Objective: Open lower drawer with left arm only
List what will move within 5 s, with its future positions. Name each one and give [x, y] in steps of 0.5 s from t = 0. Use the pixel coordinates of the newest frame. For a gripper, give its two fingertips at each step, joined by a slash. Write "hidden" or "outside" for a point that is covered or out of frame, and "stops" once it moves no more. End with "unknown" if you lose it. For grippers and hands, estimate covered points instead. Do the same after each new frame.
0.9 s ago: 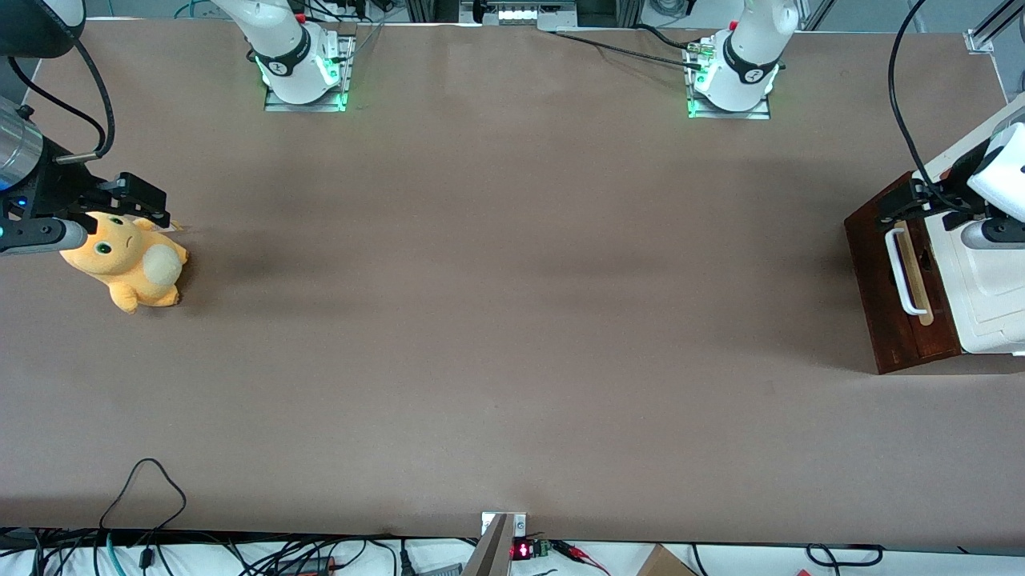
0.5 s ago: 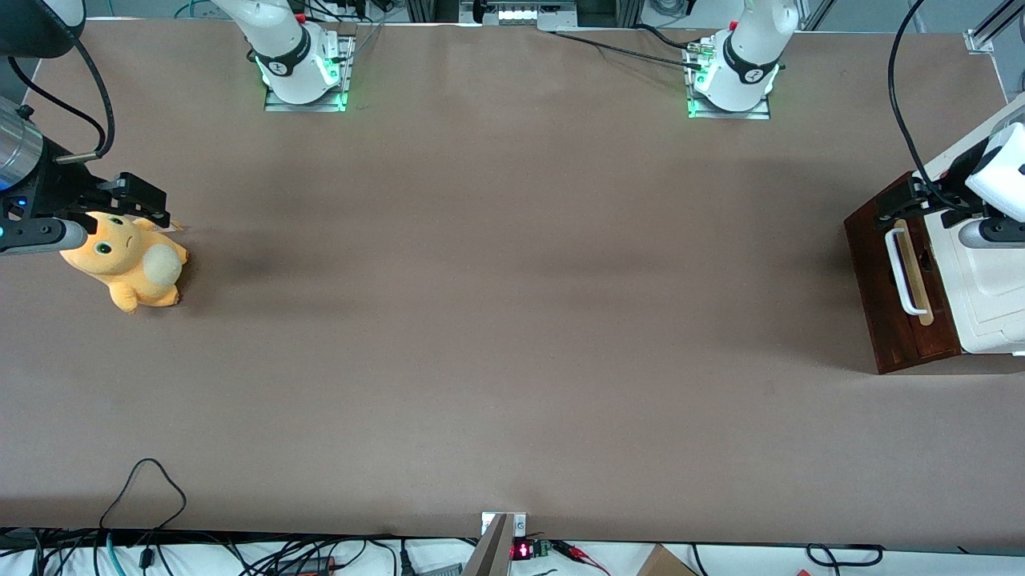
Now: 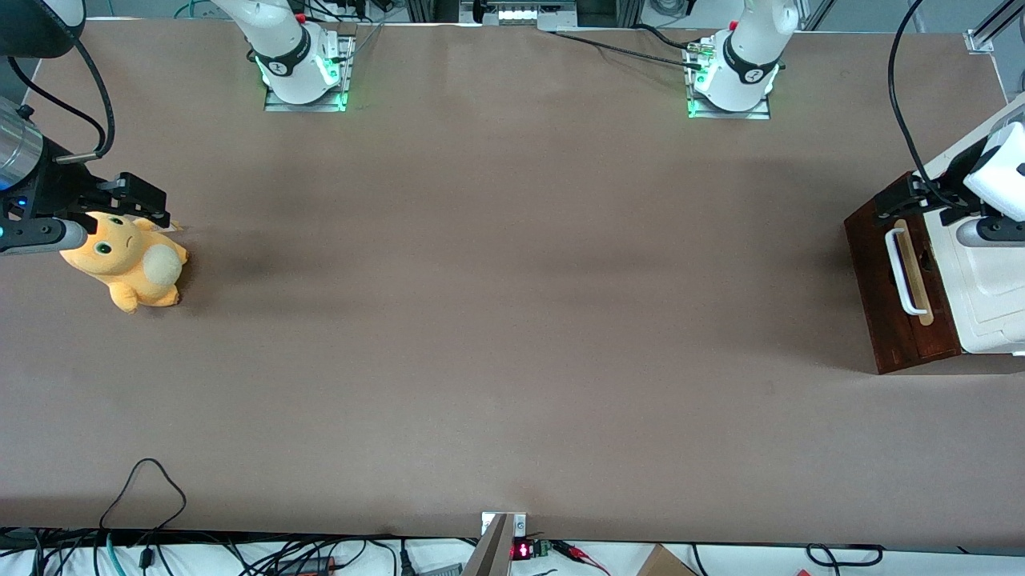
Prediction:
gripper: [876, 220]/[939, 220] [871, 210]/[934, 214] [890, 213]/[959, 214] [886, 235]/[954, 222] [872, 258]/[922, 245] [860, 270]/[899, 256] [883, 270]/[912, 259] [894, 266]/[914, 259] [902, 264]/[915, 259] stops

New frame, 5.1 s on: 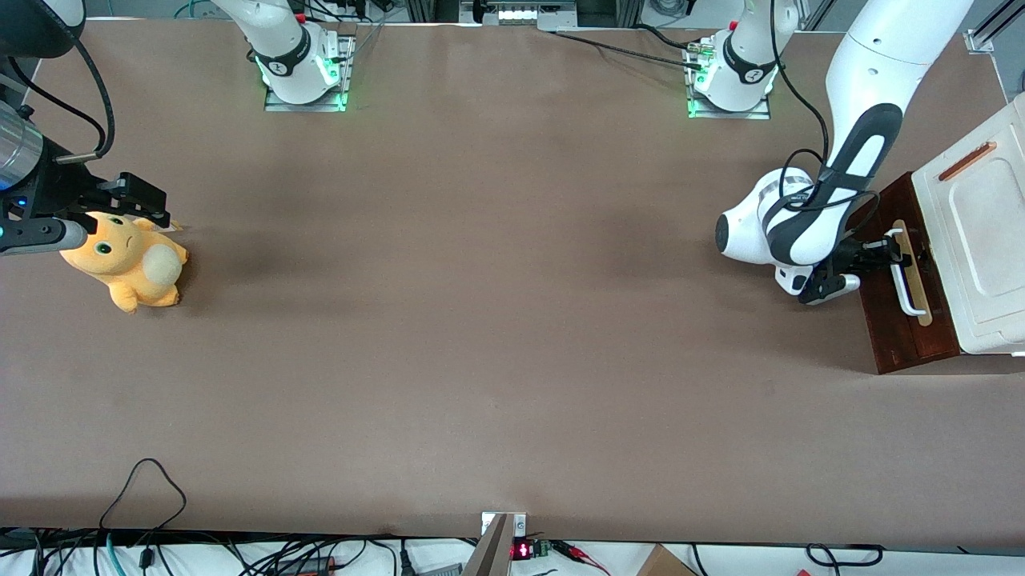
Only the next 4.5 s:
wooden drawer with white handle: [951, 270] [932, 272] [912, 272] [903, 273] [894, 274] stops
gripper: [904, 264]/[911, 261] [880, 267]/[888, 265] [861, 269]/[868, 267] [849, 271]/[856, 268] [825, 281]/[838, 277] [790, 278]/[832, 267] [777, 267]/[839, 259] [833, 240]/[897, 238] [856, 230]/[921, 234] [857, 230]/[923, 235]

